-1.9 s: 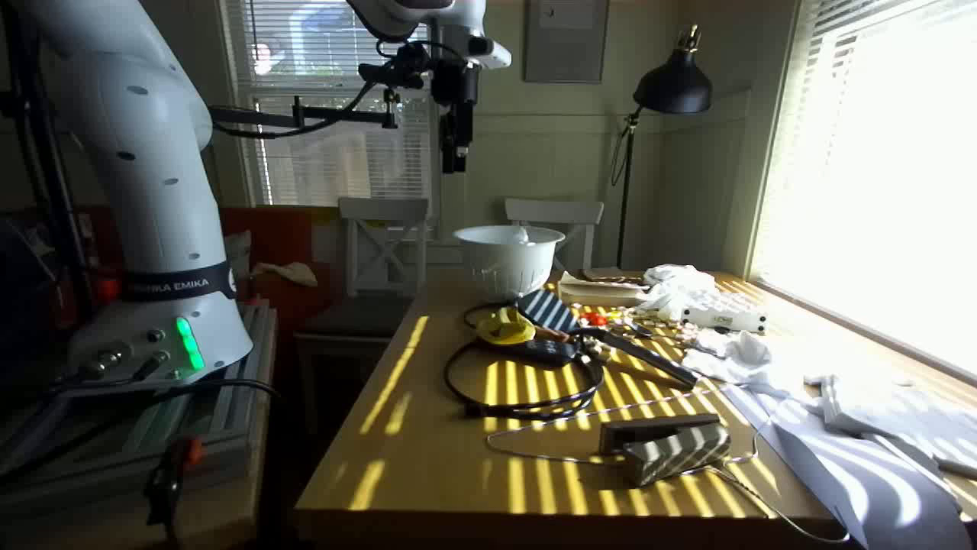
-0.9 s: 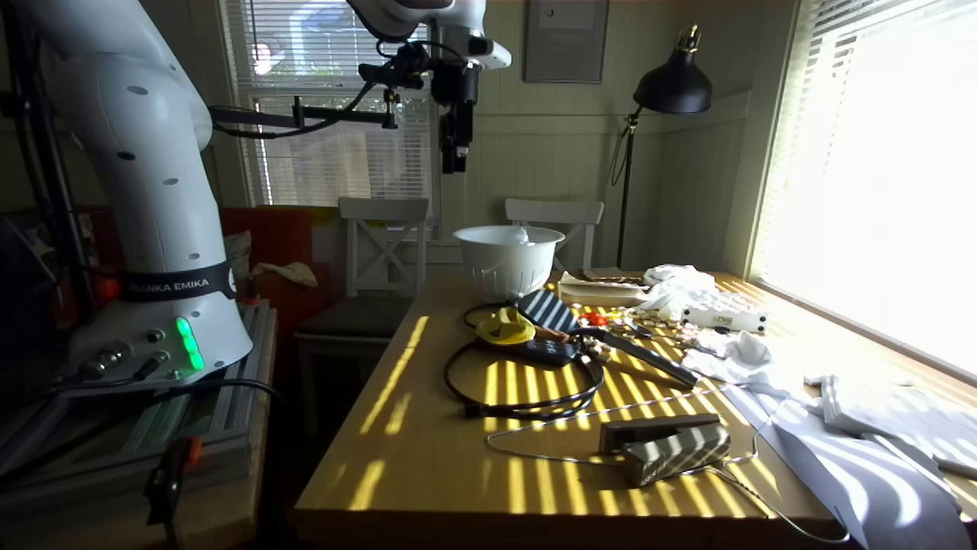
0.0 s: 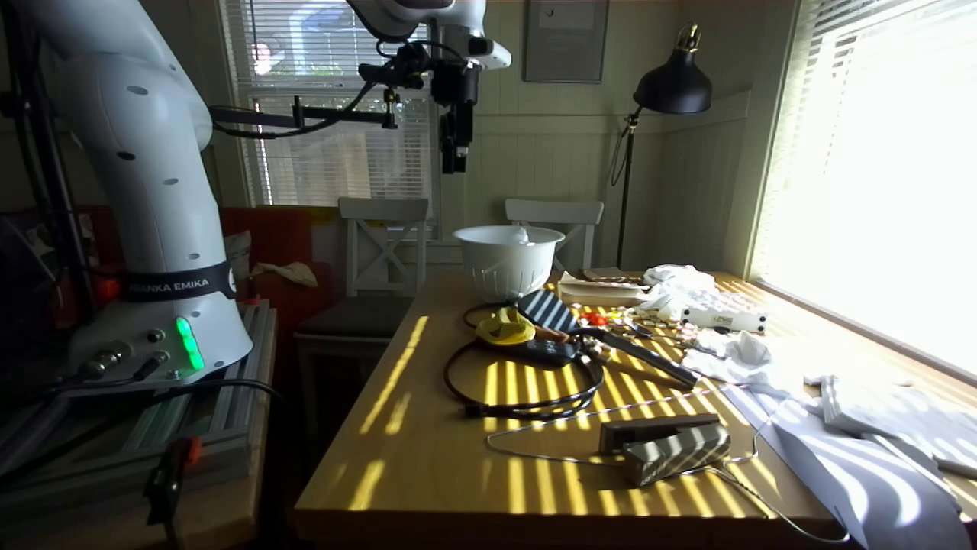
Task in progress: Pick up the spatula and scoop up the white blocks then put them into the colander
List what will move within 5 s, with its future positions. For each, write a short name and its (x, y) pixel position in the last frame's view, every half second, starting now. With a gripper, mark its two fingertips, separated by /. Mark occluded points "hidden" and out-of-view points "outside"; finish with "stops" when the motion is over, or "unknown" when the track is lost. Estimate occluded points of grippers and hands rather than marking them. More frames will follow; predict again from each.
gripper: (461, 171)/(450, 174) (461, 171)/(450, 174) (461, 176)/(453, 181) (474, 237)/(482, 244) (527, 257)/(549, 264) (523, 261)/(548, 268) (530, 287)/(569, 295) (553, 307)/(589, 316) (572, 299)/(601, 301) (576, 298)/(601, 293) (582, 304)/(602, 295)

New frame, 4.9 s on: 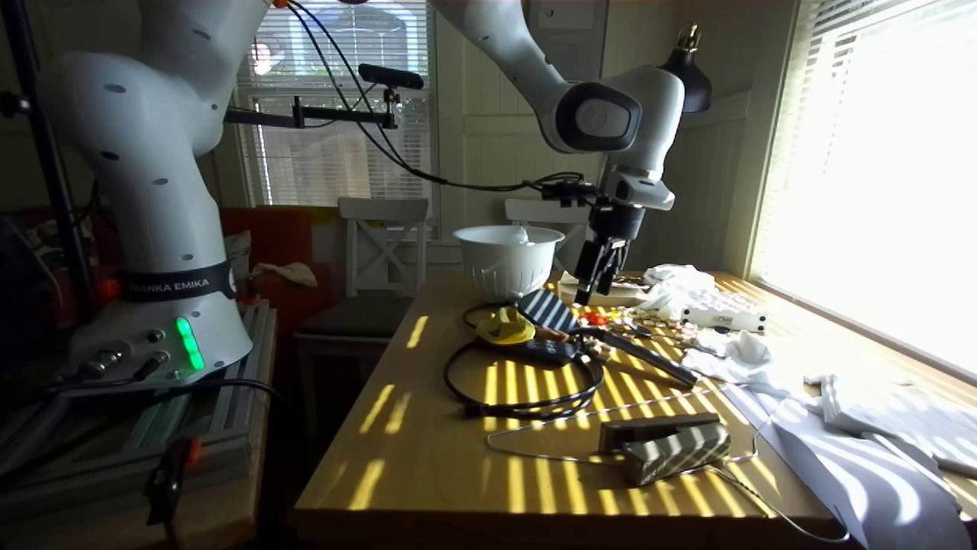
black spatula: (598, 335) (598, 335) (598, 335) (598, 335) (603, 332) (617, 320) (695, 307) (730, 321) (751, 323) (725, 324) (682, 332)
gripper: (583, 304)/(602, 295) (579, 324)/(600, 314) (598, 341)/(617, 329) (598, 348)/(617, 337) (619, 352)/(632, 345) (622, 343)/(629, 340) (713, 320)/(721, 318) (744, 337)/(754, 335) (775, 325)/(789, 322) (729, 334)/(744, 332) (686, 347)/(700, 345)

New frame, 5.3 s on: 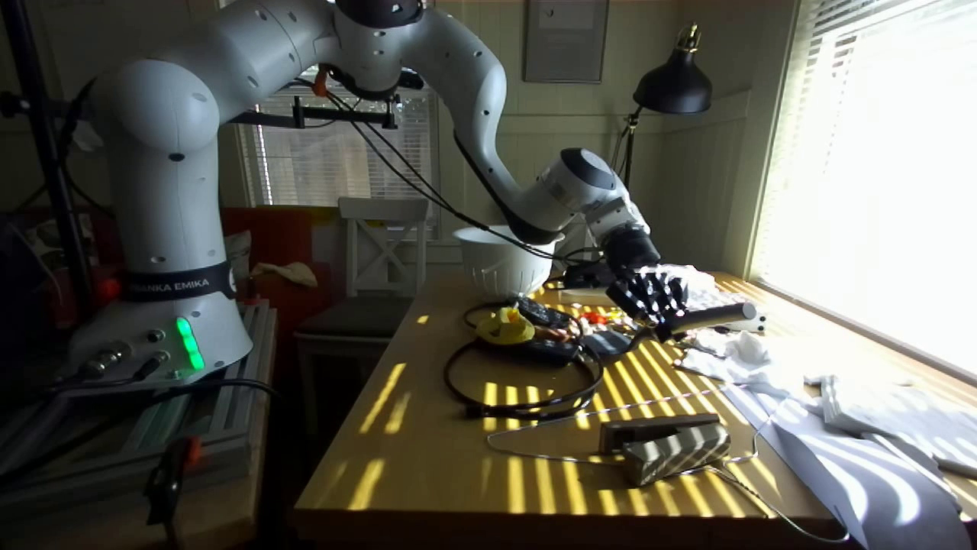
black spatula: (666, 327) (670, 321) (685, 319) (684, 327) (681, 328) (682, 342) (672, 321) (662, 305) (657, 307) (646, 317) (656, 303)
white blocks: (591, 330) (594, 330) (595, 330) (595, 330) (595, 330) (595, 330) (595, 325) (592, 320) (587, 318) (585, 319) (594, 305)
gripper: (671, 337)/(683, 336) (679, 327)/(691, 326) (695, 327)/(710, 327) (690, 337)/(704, 337) (688, 337)/(704, 337) (690, 353)/(705, 353) (686, 324)/(698, 323) (681, 305)/(690, 305) (667, 306)/(675, 306) (657, 315)/(665, 314) (668, 340)/(678, 340)

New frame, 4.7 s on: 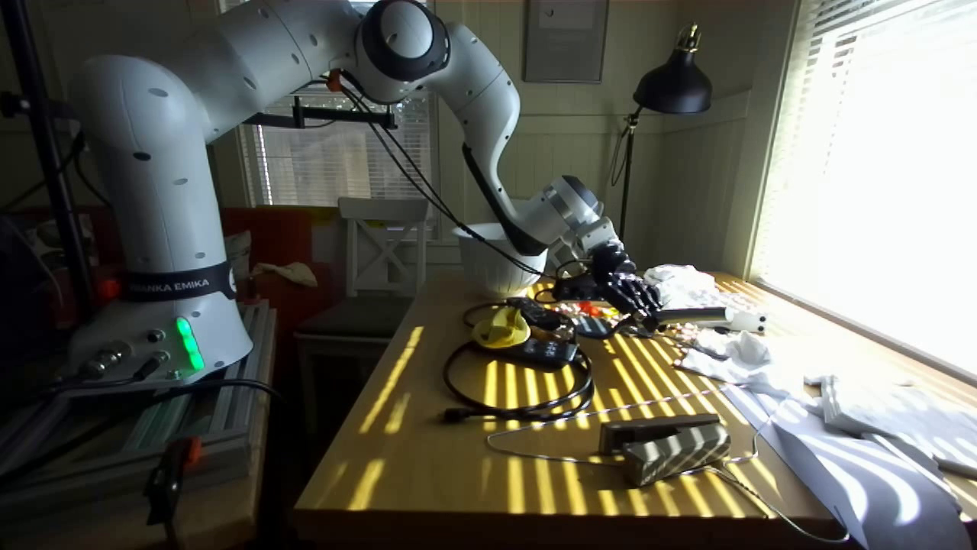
black spatula: (643, 321) (662, 294) (681, 266) (676, 231) (651, 199) (615, 188) (601, 183) (598, 178) (592, 168) (578, 145) (583, 144)
white blocks: (585, 319) (599, 297) (613, 275) (603, 239) (580, 209) (549, 197) (538, 195) (536, 195) (530, 195) (515, 198) hidden
gripper: (657, 326)/(666, 326) (683, 332)/(694, 332) (709, 277)/(718, 275) (698, 234)/(705, 233) (676, 200)/(679, 200) (634, 189)/(636, 190) (616, 188)/(617, 187) (613, 189)/(615, 189) (619, 166)/(619, 166) (597, 134)/(595, 136) (591, 102)/(589, 103)

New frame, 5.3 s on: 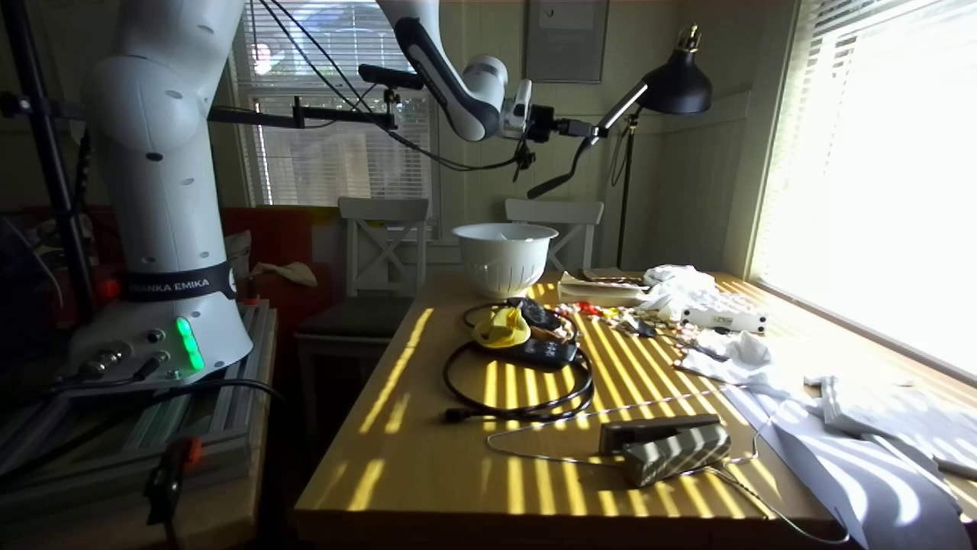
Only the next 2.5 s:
black spatula: (588, 144) (585, 162) (545, 183) (532, 223) (530, 232) (528, 238)
gripper: (607, 131)/(606, 131) (607, 157)/(607, 156) (566, 182)/(564, 181) (552, 219)/(550, 218) (576, 205)/(573, 204) (609, 149)/(615, 142)

